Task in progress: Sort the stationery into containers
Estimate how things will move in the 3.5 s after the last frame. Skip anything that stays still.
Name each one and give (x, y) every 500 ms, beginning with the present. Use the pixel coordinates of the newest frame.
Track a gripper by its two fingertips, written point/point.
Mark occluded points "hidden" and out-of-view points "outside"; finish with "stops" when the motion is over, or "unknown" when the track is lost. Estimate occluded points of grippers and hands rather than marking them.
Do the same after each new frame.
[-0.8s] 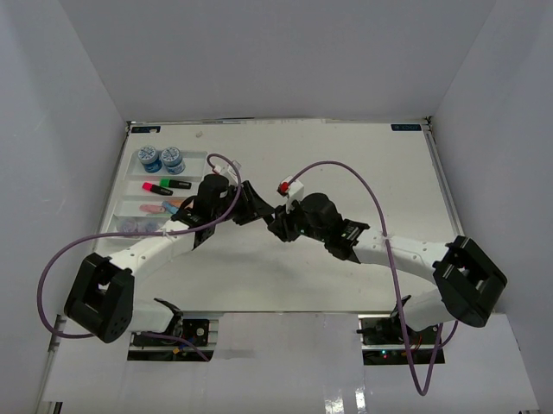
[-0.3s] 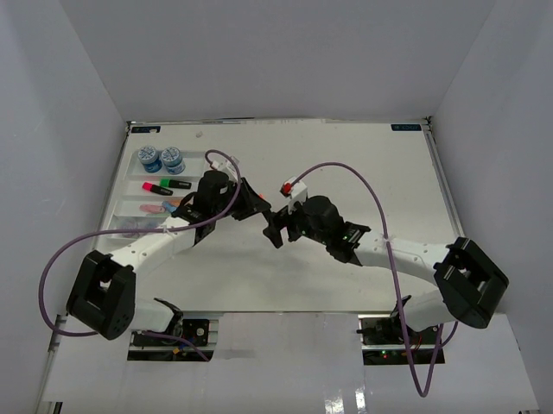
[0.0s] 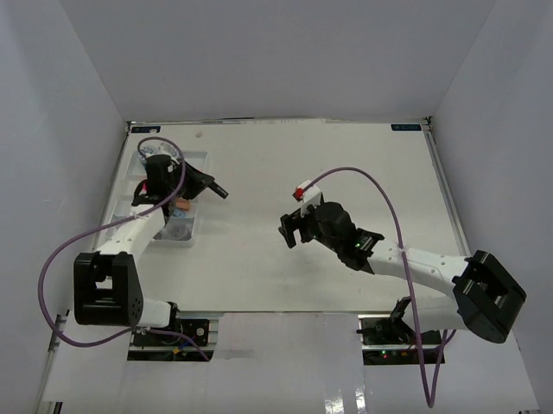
black highlighter with orange cap: (215, 187) (176, 185) stops
robot's left gripper: (211, 182)/(214, 179) (169, 181)/(170, 177) (164, 186)/(170, 170) (139, 166)/(156, 146) (158, 176)/(187, 175) (150, 213)/(182, 210) (155, 220)/(185, 215) (156, 219)/(186, 215)
robot's right gripper: (279, 227)/(301, 212) (301, 229)/(324, 214) (304, 226)/(328, 211) (326, 210)/(355, 199) (370, 198)/(405, 191) (387, 212)/(422, 206) stops

